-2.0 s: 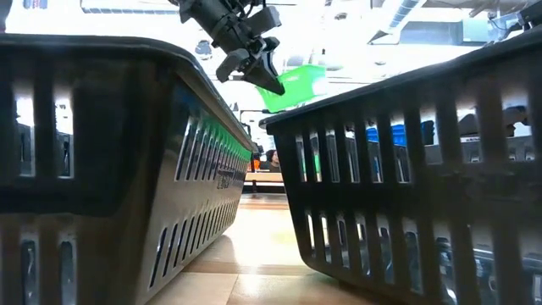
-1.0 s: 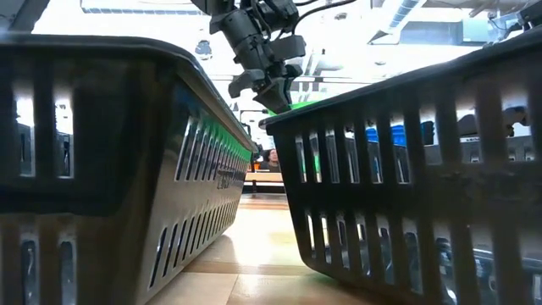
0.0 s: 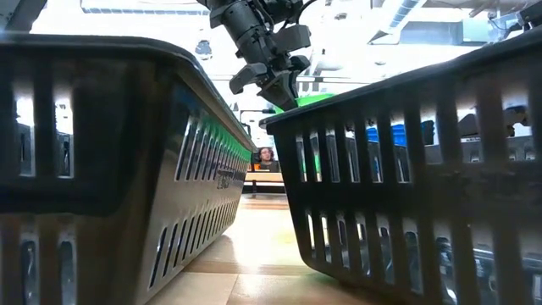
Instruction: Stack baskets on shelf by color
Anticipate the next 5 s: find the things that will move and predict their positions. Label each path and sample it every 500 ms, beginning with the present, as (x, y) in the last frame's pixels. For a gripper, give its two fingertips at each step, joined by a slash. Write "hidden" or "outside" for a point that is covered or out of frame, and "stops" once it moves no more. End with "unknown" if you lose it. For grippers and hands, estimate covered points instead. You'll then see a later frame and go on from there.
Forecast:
green plastic basket: (307, 116) (305, 126) (304, 135) (306, 131) (307, 129) (308, 130) (308, 132) (311, 139) stops
robot's left gripper: (299, 117)/(299, 117) (297, 118)/(297, 118) (294, 136)/(294, 136) (302, 118)/(301, 119) (300, 120)/(295, 122) (303, 103)/(300, 105) (329, 98)/(329, 98) (331, 103)/(331, 103) (292, 71)/(292, 71) (274, 103)/(274, 103) (282, 128)/(282, 128)

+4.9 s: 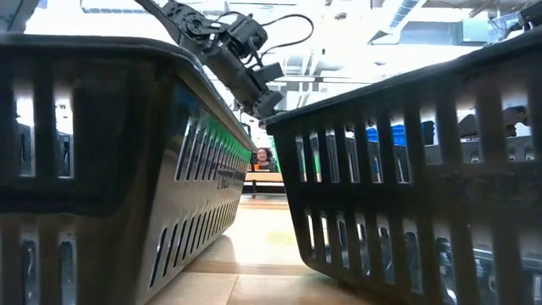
green plastic basket: (312, 140) (312, 140) (312, 140) (315, 141) (320, 142) (320, 142) (320, 142) (320, 142) (321, 144) stops
robot's left gripper: (279, 126)/(279, 126) (279, 139)/(279, 139) (280, 149)/(280, 149) (287, 153)/(287, 153) (284, 143)/(284, 143) (294, 136)/(294, 136) (307, 116)/(307, 116) (326, 124)/(326, 124) (326, 144)/(326, 144) (324, 128)/(324, 128) (277, 114)/(277, 114)

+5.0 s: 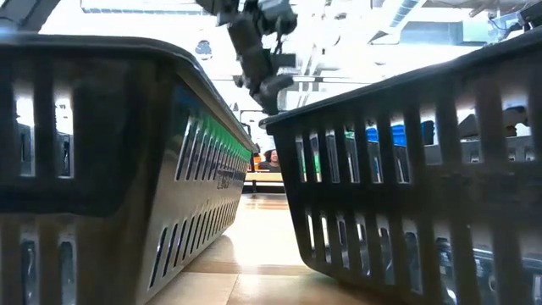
black slotted basket: (34, 169) (34, 169) (34, 169) (34, 169) (34, 169) (34, 169) (34, 169) (34, 169) (34, 169) (69, 137) (158, 71)
robot's left gripper: (277, 114)/(277, 114) (277, 135)/(277, 135) (287, 144)/(287, 144) (303, 142)/(303, 142) (270, 97)/(270, 97) (159, 64)/(152, 58) (11, 27)/outside outside outside outside (141, 80)/(141, 80)

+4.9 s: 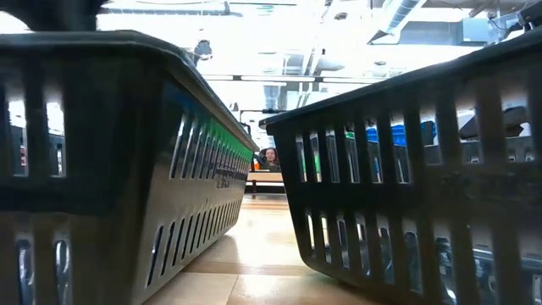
black slotted basket: (140, 72) (229, 67) (246, 105) (255, 139) (252, 157) stops
robot's left gripper: (83, 95)/(83, 95) (223, 77)/(223, 77) (243, 102)/(243, 102) (243, 147)/(243, 147) (244, 159)/(244, 159) (241, 150)/(233, 152) (197, 99)/(185, 86) outside outside outside outside

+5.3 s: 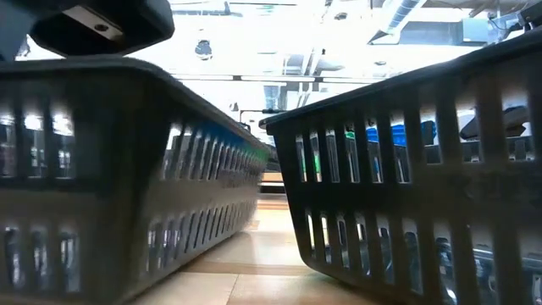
black slotted basket: (112, 178) (192, 84) (257, 64) (262, 104) (255, 127) (251, 145) (250, 155) stops
black slotted basket: (428, 182) (428, 182) (428, 182) (428, 182) (428, 182) (428, 182) (428, 182) (428, 182) (428, 182) (421, 173) (405, 149)
robot's left gripper: outside (166, 63)/(166, 63) (250, 65)/(250, 65) (247, 114)/(247, 114) (240, 139)/(240, 139) (240, 140)/(240, 140) (240, 127)/(230, 130) (262, 86)/(255, 70) outside outside outside

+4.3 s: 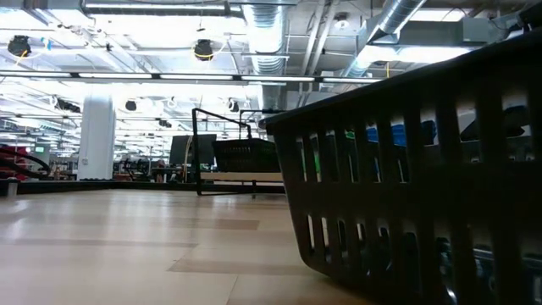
black slotted basket: (428, 182) (411, 158) (395, 135) (296, 159) (286, 187) (286, 187) (286, 187) (287, 175) (300, 107) (277, 45) (254, 79)
robot's left gripper: outside outside outside (271, 175)/(257, 197) (257, 109)/(257, 123) (392, 74)/(442, 52) (349, 156)/(391, 160) (344, 191)/(357, 196) (291, 101)/(291, 101) (273, 50)/(273, 50) (240, 83)/(240, 83)
robot's right gripper: (472, 170)/(469, 174) (479, 173)/(476, 177) (479, 173)/(476, 176) (479, 172)/(475, 175) (479, 172)/(475, 175) (481, 172)/(478, 175) (486, 175)/(483, 179) (488, 180)/(484, 183) stops

